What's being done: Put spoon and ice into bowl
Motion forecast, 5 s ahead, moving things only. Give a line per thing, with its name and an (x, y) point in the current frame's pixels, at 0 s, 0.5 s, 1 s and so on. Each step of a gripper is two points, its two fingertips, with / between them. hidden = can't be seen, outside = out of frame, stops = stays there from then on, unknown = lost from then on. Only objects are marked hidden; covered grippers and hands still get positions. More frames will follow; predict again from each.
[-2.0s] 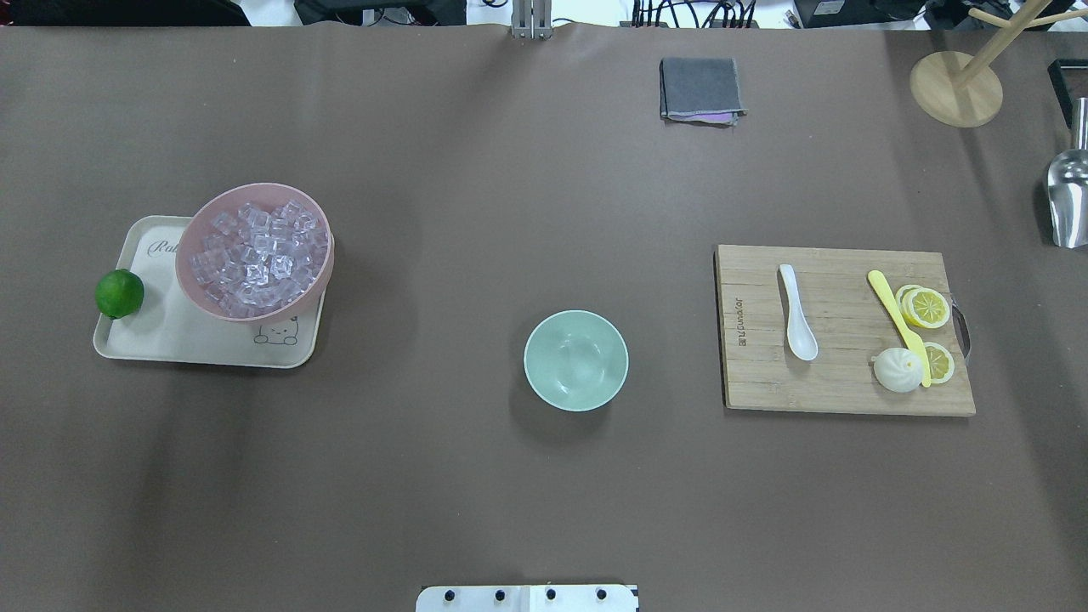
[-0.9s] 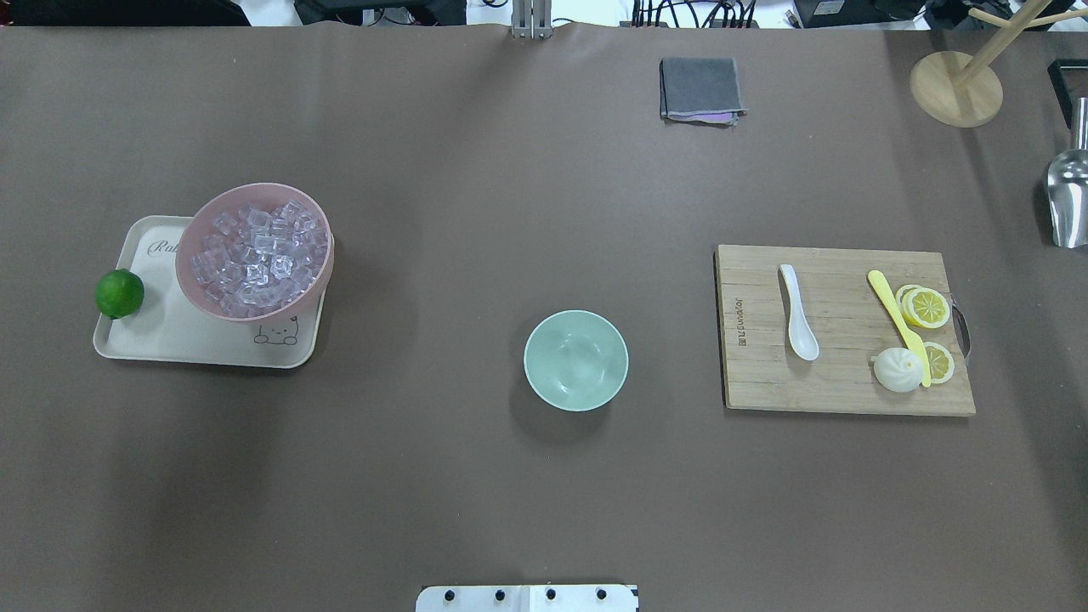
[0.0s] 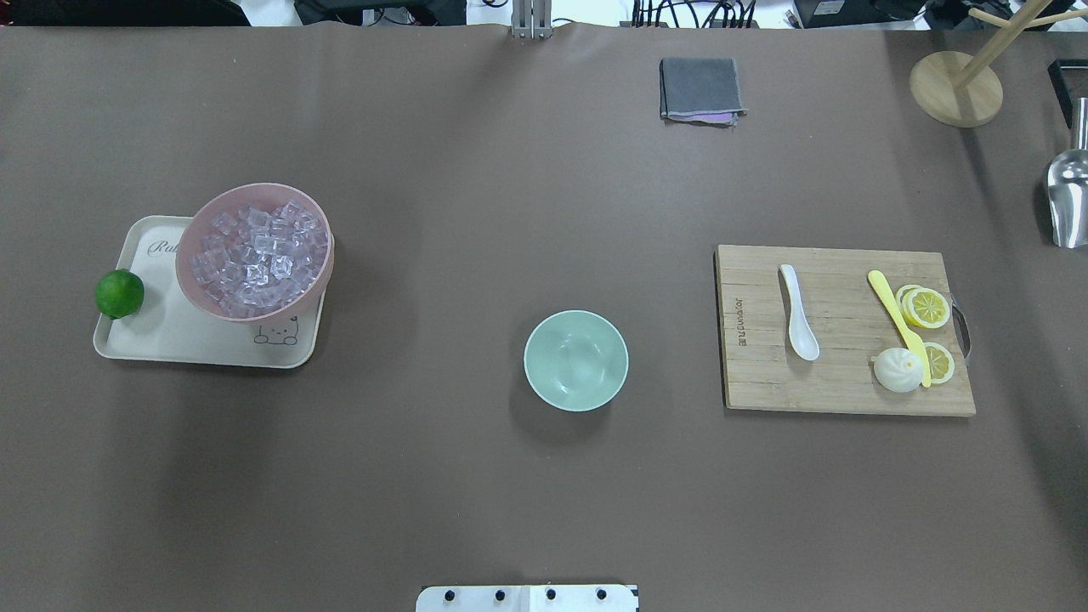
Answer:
robot's left gripper: outside outside (39, 146)/(95, 162) (166, 183)/(222, 197) (212, 218)/(266, 234) (231, 237)/(276, 251) (241, 238)/(280, 251) (254, 234)/(289, 246) (257, 234)/(289, 245) (264, 237)/(282, 243) (269, 234)/(287, 240)
robot's right gripper: outside (1077, 200)/outside (958, 196)/(1012, 169) (880, 215)/(941, 191) (858, 225)/(920, 201) stops

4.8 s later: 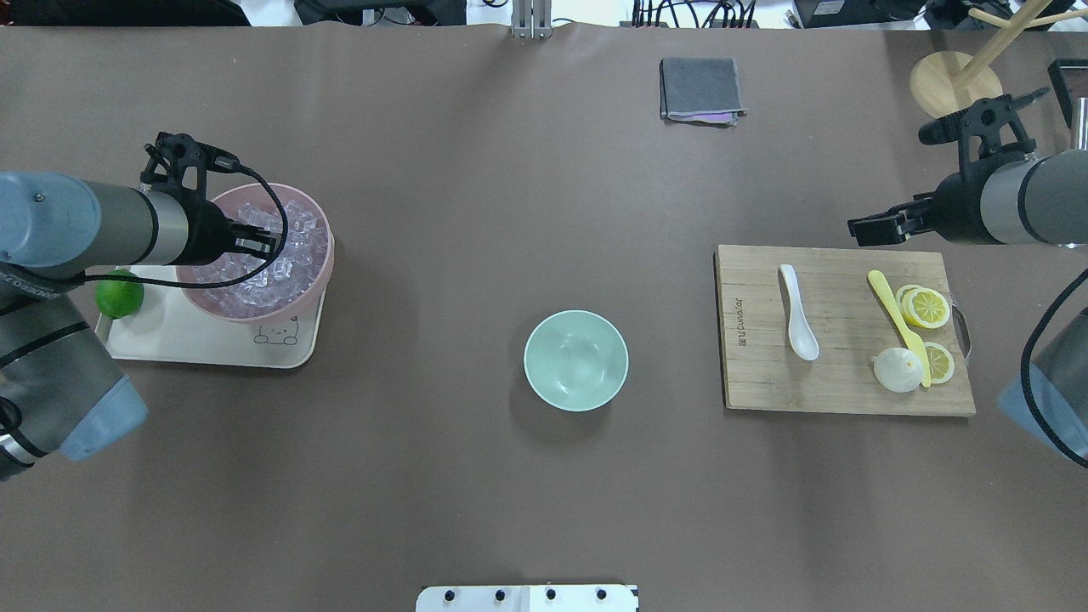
clear ice cube: (275, 248) (324, 235) (397, 246) (500, 313) (555, 360) (568, 367) (573, 379) stops
robot's left gripper: (265, 236)/(283, 242) (291, 225)/(309, 230) (392, 231)/(410, 231) (504, 307)/(523, 307) (542, 338)/(562, 339) (547, 342)/(569, 342) (530, 331)/(587, 333) (421, 239)/(486, 245) (140, 131)/(205, 145) outside outside
robot's right gripper: (854, 228)/(915, 204) (854, 228)/(914, 204) (852, 228)/(914, 204) (851, 228)/(913, 204) (849, 230)/(910, 205) (846, 231)/(907, 207) (844, 233)/(905, 209) (825, 243)/(887, 227) (791, 263)/(854, 258) (775, 291)/(837, 288) (767, 309)/(821, 309)

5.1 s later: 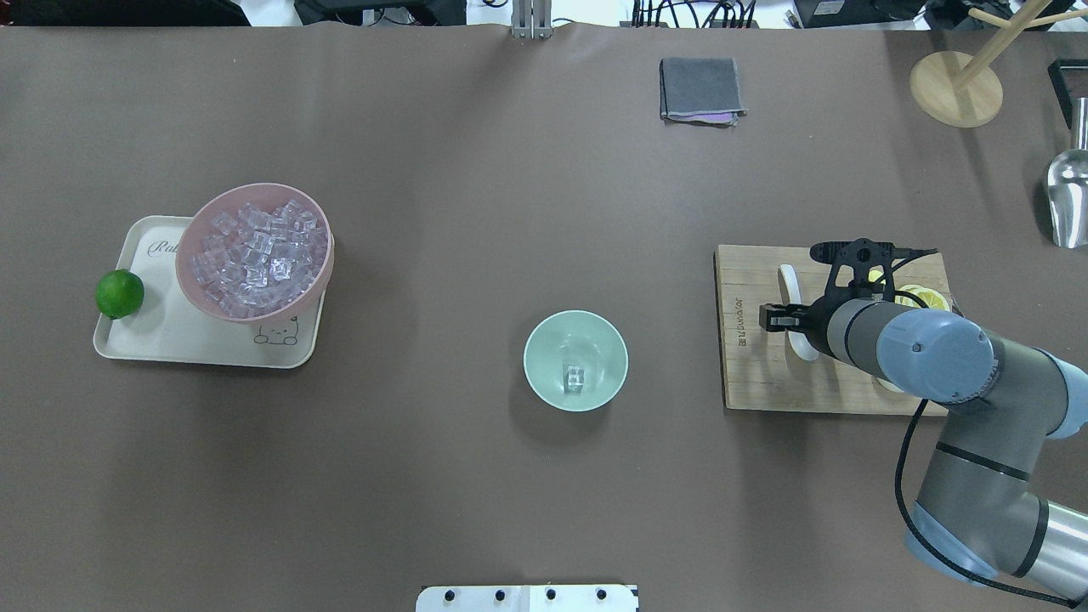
white ceramic spoon: (799, 318) (798, 318) (794, 316) (771, 307) (714, 295) (654, 315) hidden hidden hidden hidden (585, 343)
robot's right gripper: (770, 311)/(817, 311) (782, 311)/(805, 311) (782, 310)/(800, 310) (765, 301)/(780, 301) (707, 286)/(723, 289) (643, 310)/(659, 315) (609, 322)/(624, 329) (593, 316)/(609, 324) (572, 304)/(625, 330) (581, 263)/(647, 284) (641, 207)/(711, 213)

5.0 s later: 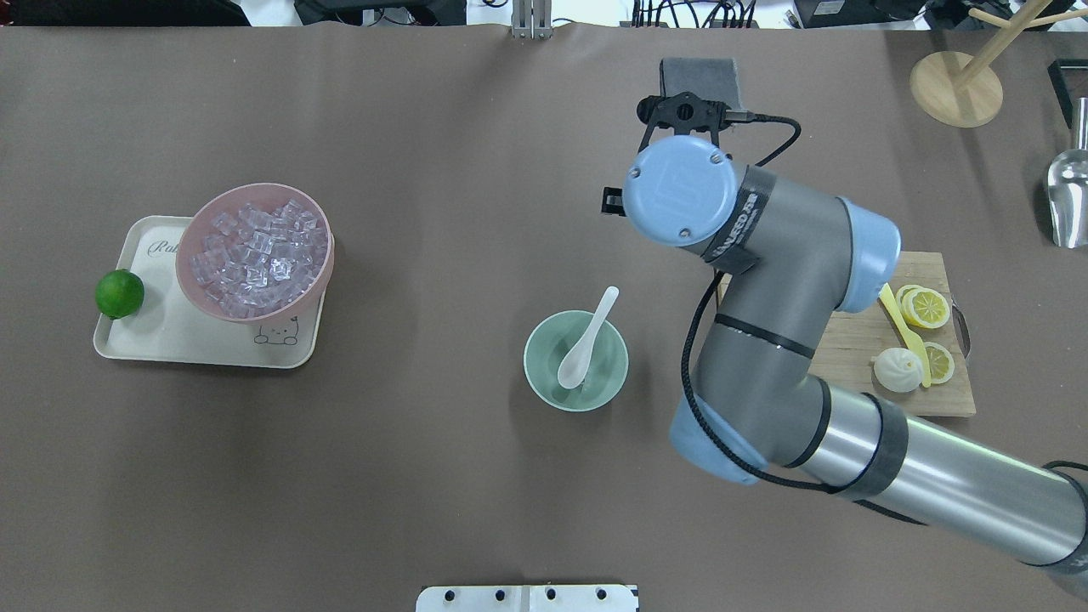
robot's right gripper: (637, 209)/(707, 216) (725, 169)/(796, 163) (897, 139)/(966, 118) outside outside outside outside outside stops

